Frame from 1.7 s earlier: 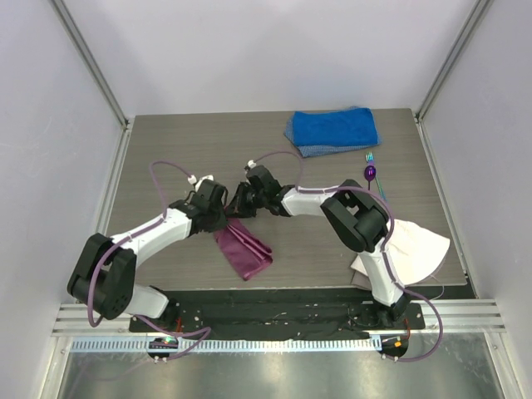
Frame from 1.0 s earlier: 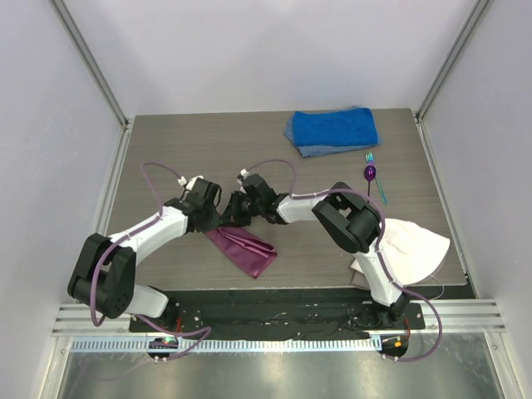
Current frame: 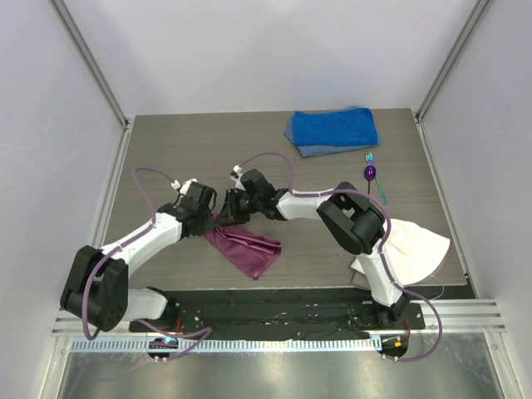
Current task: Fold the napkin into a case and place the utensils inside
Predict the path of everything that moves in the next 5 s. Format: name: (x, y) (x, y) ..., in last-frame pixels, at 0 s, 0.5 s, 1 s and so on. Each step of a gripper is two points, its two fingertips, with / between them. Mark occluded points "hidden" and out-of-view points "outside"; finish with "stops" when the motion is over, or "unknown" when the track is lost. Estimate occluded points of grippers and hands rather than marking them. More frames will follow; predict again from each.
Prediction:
robot's left gripper: (211, 228)/(211, 228) (212, 227)/(212, 227) (209, 234)/(209, 234) (209, 232)/(209, 232) (210, 232)/(210, 232) (209, 233)/(209, 233) (209, 231)/(212, 230) (204, 225)/(214, 220) (229, 249)/(232, 247) (240, 256)/(242, 254) (243, 261)/(243, 261)
robot's right gripper: (216, 225)/(218, 225) (213, 236)/(213, 236) (216, 229)/(222, 229) (215, 230)/(217, 230) (209, 237)/(210, 237) (211, 233)/(215, 233) (225, 230)/(234, 228) (238, 237)/(251, 229) (244, 250)/(258, 237) (257, 257)/(269, 246) (258, 253)/(258, 253)

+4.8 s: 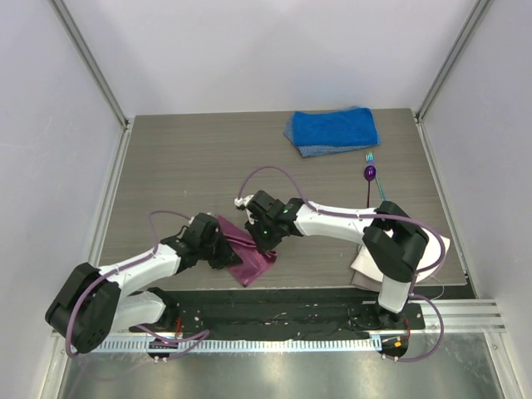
magenta napkin: (243, 251) (244, 253) (246, 254) (250, 251) (253, 247) (252, 245) (251, 246) (252, 249) stops
robot's left gripper: (241, 261)/(242, 261) (253, 259)/(253, 259) (249, 257)/(250, 256) (250, 262)/(250, 262) (255, 254)/(255, 254) (247, 247)/(248, 245) (250, 237)/(251, 236) (243, 246)/(244, 245) (243, 246)/(244, 245) (236, 231)/(238, 230) (232, 241)/(233, 241)
robot's right gripper: (260, 251)/(261, 250) (253, 255)/(254, 255) (257, 262)/(258, 262) (260, 258)/(260, 258) (263, 257)/(264, 257) (263, 260)/(263, 260) (262, 260)/(264, 259) (262, 249)/(276, 245) (267, 262)/(269, 262) (268, 263)/(269, 263) (259, 249)/(263, 247)

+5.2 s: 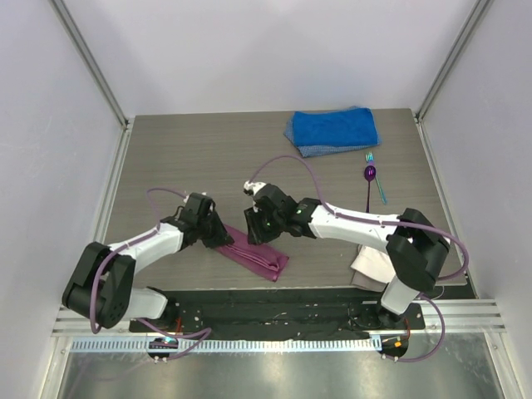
magenta napkin: (251, 252) (248, 252) (246, 253) (244, 251) (241, 253) (230, 253) (235, 247) (248, 239) (256, 235) stops
robot's left gripper: (232, 241)/(233, 240) (218, 220)/(220, 219) (211, 224)/(214, 222) (207, 233)/(209, 231) (204, 236)/(207, 233) (194, 230)/(198, 228) (198, 230)/(201, 228) (213, 226)/(216, 224) (234, 218)/(237, 216) (242, 212)/(244, 211) (241, 203)/(243, 201)
robot's right gripper: (249, 242)/(256, 238) (243, 256)/(252, 250) (238, 265)/(249, 255) (243, 256)/(248, 252) (239, 254)/(239, 254) (223, 249)/(223, 249) (236, 246)/(236, 246) (253, 234)/(254, 234) (273, 218)/(282, 216) (278, 256)/(279, 255) (280, 250)/(281, 249)

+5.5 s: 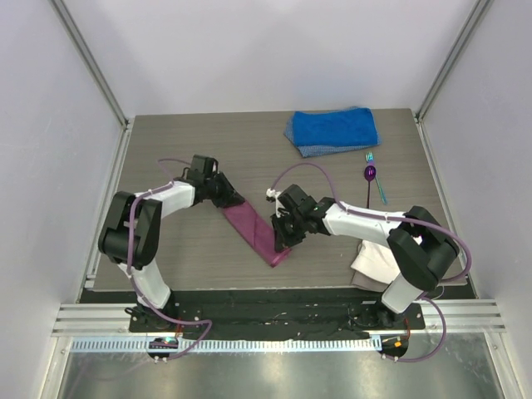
purple spoon: (369, 190) (369, 190) (369, 190) (369, 190) (369, 190) (367, 189) (361, 188) (329, 200) (310, 200) (297, 205) (275, 207)
robot's left gripper: (242, 201)/(243, 200) (239, 200)/(243, 196) (232, 186)/(244, 179) (269, 243)/(282, 242) (269, 248)/(281, 247) (269, 248)/(282, 247) (269, 249)/(285, 248) (280, 244)/(296, 242) (294, 238)/(310, 236) (303, 239)/(307, 239) (276, 242)/(276, 242)
robot's right gripper: (276, 249)/(277, 249) (280, 251)/(282, 250) (322, 178)/(343, 182) (356, 188)/(375, 194) (360, 184)/(371, 187) (364, 187)/(369, 188) (361, 188)/(361, 188) (329, 199)/(329, 199) (308, 202)/(308, 202) (296, 208)/(296, 208) (290, 209)/(300, 211)

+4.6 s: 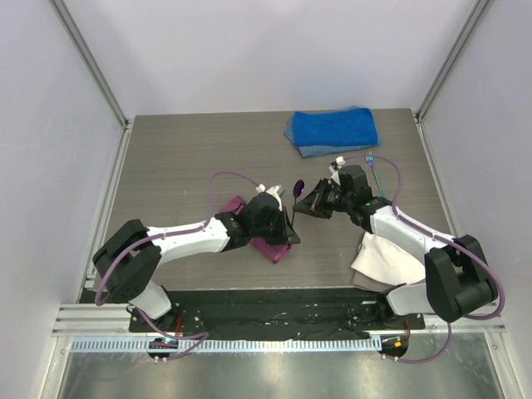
purple spoon: (294, 206) (270, 207) (265, 232) (263, 241) (262, 241) (263, 240) (271, 237) (282, 239) (283, 239) (284, 239) (278, 236)
robot's left gripper: (299, 241)/(300, 241) (268, 244)/(268, 244) (257, 265)/(257, 265) (256, 273)/(256, 273) (248, 272)/(248, 272) (245, 258)/(245, 258) (229, 226)/(240, 222) (230, 204)/(231, 203) (232, 203)/(233, 202) (231, 206)/(232, 206) (229, 210)/(230, 209)
robot's right gripper: (295, 209)/(295, 209) (291, 211)/(302, 211) (284, 212)/(292, 210) (281, 218)/(285, 217) (279, 222)/(279, 222) (288, 231)/(288, 231) (299, 241)/(299, 241) (313, 248)/(313, 248) (316, 249)/(316, 249) (313, 247)/(313, 247) (306, 245)/(306, 245)

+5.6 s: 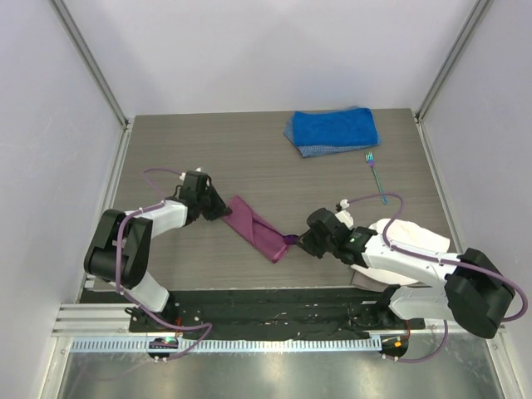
purple spoon: (269, 229) (263, 226) (259, 225) (256, 224) (257, 231) stops
iridescent teal fork: (377, 177) (377, 177) (377, 177) (377, 177) (377, 177) (377, 177) (377, 177) (371, 175) (337, 189) (292, 210) (283, 214)
robot's left gripper: (230, 211)/(230, 210) (231, 212)/(231, 212) (230, 210)/(230, 209) (230, 210)/(230, 210) (228, 201)/(229, 201) (236, 212)/(238, 210) (240, 220)/(244, 218) (241, 223)/(246, 220) (258, 234)/(269, 231) (267, 239)/(282, 237) (272, 238)/(273, 237)
robot's right gripper: (296, 242)/(296, 242) (288, 239)/(288, 239) (283, 238)/(283, 238) (278, 234)/(281, 239) (283, 232)/(299, 247) (350, 182)/(375, 195) (365, 176)/(388, 181) (371, 174)/(374, 175) (345, 200)/(345, 200) (292, 209)/(292, 209) (283, 214)/(283, 214)

